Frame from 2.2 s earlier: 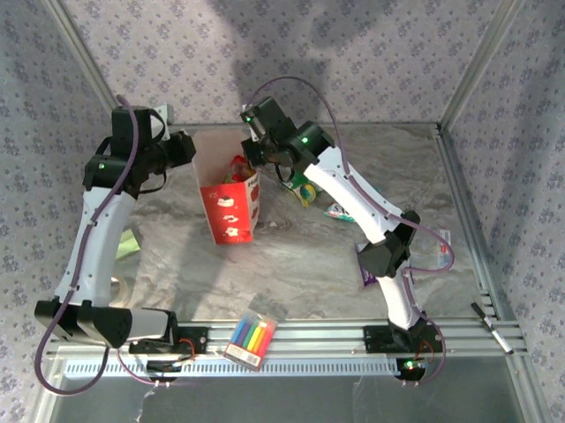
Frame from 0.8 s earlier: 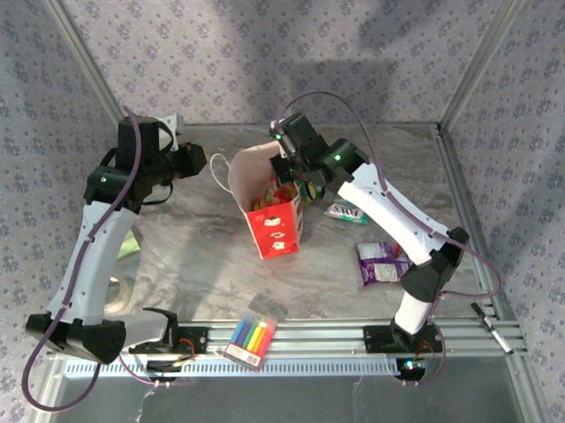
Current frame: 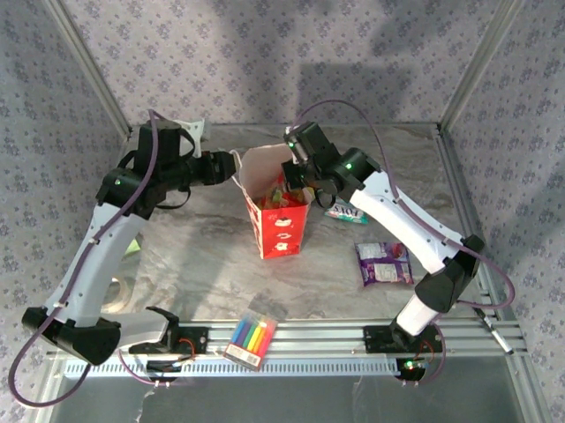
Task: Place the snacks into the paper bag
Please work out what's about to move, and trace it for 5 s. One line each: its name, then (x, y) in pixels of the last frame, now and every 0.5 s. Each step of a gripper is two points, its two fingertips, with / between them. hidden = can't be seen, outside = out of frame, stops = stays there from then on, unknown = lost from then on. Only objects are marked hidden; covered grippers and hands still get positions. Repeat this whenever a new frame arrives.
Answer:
red paper bag with white handles: (275, 199) (275, 199) (263, 202) (259, 203) (256, 204) stops
red snack packet: (282, 196) (282, 196) (275, 199) (272, 199) stops
robot's left gripper: (222, 164)/(235, 163) (231, 166)/(236, 165) (225, 162)/(225, 162) (222, 165)/(222, 165) (213, 165)/(213, 165) (206, 167)/(206, 167) (200, 169)/(200, 169) stops
robot's right gripper: (291, 171)/(292, 170) (290, 172)/(291, 171) (284, 175)/(284, 174) (277, 179)/(280, 178) (281, 174)/(306, 168) (328, 173)/(356, 174) (309, 167)/(334, 170) (307, 165)/(332, 166) (335, 150)/(362, 157) (327, 160)/(351, 172) (304, 168)/(328, 179)

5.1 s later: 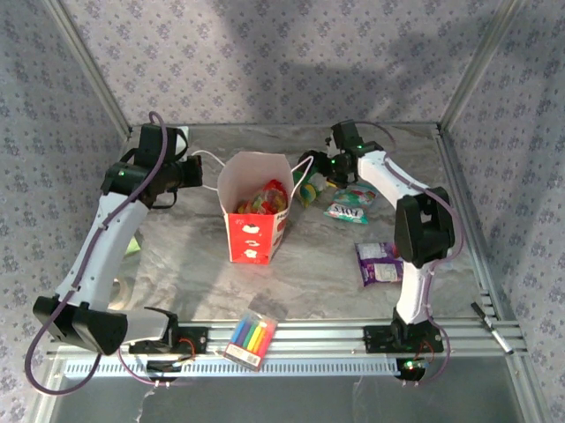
green and yellow snack packet: (312, 184) (312, 184) (312, 185) (312, 187) (312, 188) (311, 186) (310, 185) (309, 184) (310, 182) (316, 180) (323, 171)
robot's right gripper: (301, 170)/(325, 181) (292, 177)/(317, 189) (291, 184)/(317, 197) (289, 192)/(315, 205) (288, 194)/(313, 207) (286, 186)/(307, 199) (287, 188)/(303, 199) (295, 193)/(303, 199) (302, 194)/(303, 195) (306, 193)/(307, 194) (312, 185)/(313, 185)

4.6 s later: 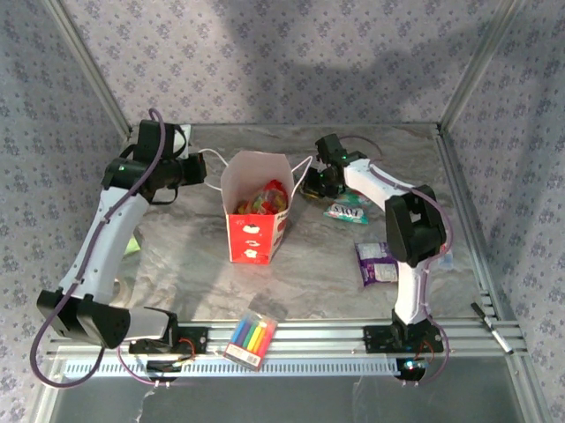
green and yellow snack packet: (318, 178) (324, 169) (331, 158) (338, 128) (301, 123) (276, 141) (259, 161) (254, 177) (253, 185) (250, 191) (247, 196)
robot's left gripper: (202, 169)/(203, 169) (206, 170)/(206, 170) (203, 169)/(204, 169) (199, 172)/(199, 172) (196, 175)/(197, 175) (195, 175)/(196, 175) (195, 176)/(195, 176) stops
robot's right gripper: (307, 192)/(308, 192) (314, 183)/(315, 183) (326, 171)/(327, 171) (334, 143)/(335, 143) (303, 140)/(303, 140) (279, 157)/(279, 157) (266, 178)/(267, 178) (265, 189)/(265, 188) (262, 196)/(262, 196) (261, 200)/(261, 200) (257, 207)/(258, 206)

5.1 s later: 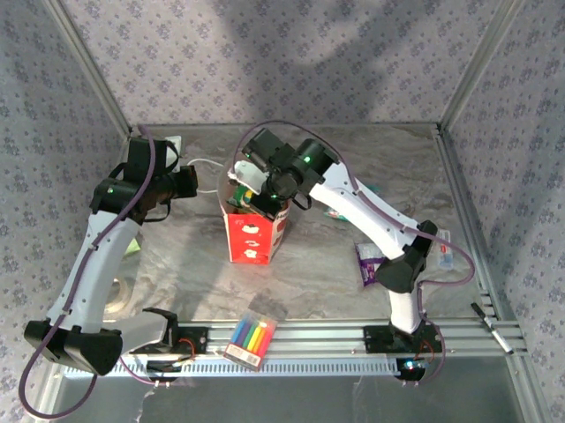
robot's right gripper: (258, 208)/(258, 208) (251, 209)/(259, 197) (259, 195)/(271, 178) (297, 195)/(315, 179) (316, 200)/(340, 188) (337, 207)/(363, 200) (358, 214)/(386, 217) (368, 224)/(397, 244) (372, 243)/(393, 270) (377, 259)/(392, 290) (378, 256)/(391, 287)

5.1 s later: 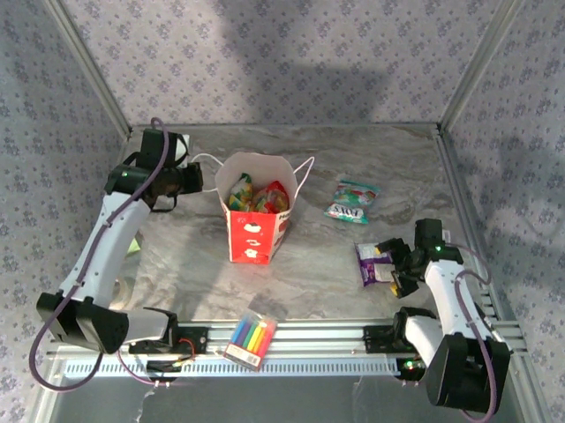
purple snack packet: (384, 263) (384, 263) (384, 264) (379, 260) (374, 256) (370, 252) (363, 243) (360, 226) (357, 207) (355, 188) (351, 156)
robot's right gripper: (378, 254)/(391, 285) (378, 257)/(390, 286) (378, 256)/(390, 283) (378, 248)/(389, 272) (377, 253)/(383, 265) (377, 251)/(379, 253) (369, 242)/(371, 244) (358, 227)/(360, 228) (354, 207)/(357, 207) (360, 187)/(362, 187) (355, 157)/(358, 157)

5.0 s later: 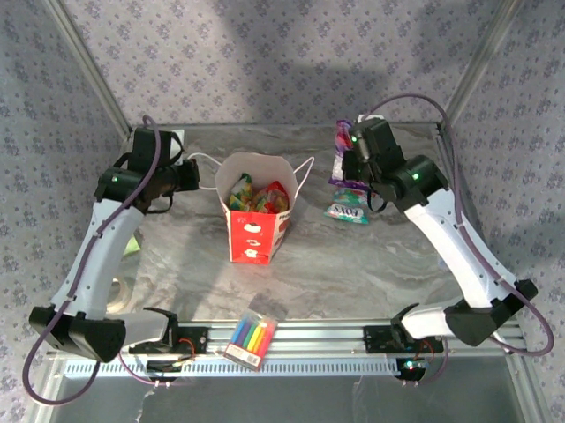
purple snack packet: (351, 156) (335, 116) (275, 105) (264, 130) (253, 156) (245, 173) (245, 181) (242, 194) (236, 210) stops
robot's left gripper: (193, 173)/(194, 173) (188, 176)/(189, 176) (185, 179)/(187, 179) stops
robot's right gripper: (355, 157)/(358, 157) (345, 121)/(349, 121) (289, 109)/(292, 108) (261, 130)/(264, 129) (249, 156)/(252, 155) (248, 171)/(250, 171) (248, 178)/(250, 178) (245, 183)/(255, 182) (246, 181)/(261, 178) (275, 163)/(292, 159) (325, 148)/(345, 149)

